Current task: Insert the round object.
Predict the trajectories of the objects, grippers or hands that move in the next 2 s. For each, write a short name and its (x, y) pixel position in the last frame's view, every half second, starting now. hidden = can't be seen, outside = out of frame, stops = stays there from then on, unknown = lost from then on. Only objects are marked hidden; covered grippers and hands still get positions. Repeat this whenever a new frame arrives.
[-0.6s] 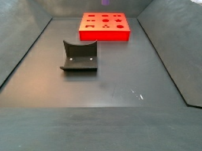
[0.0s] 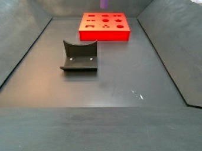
purple round peg: (104, 4) (105, 8) (106, 10) stops

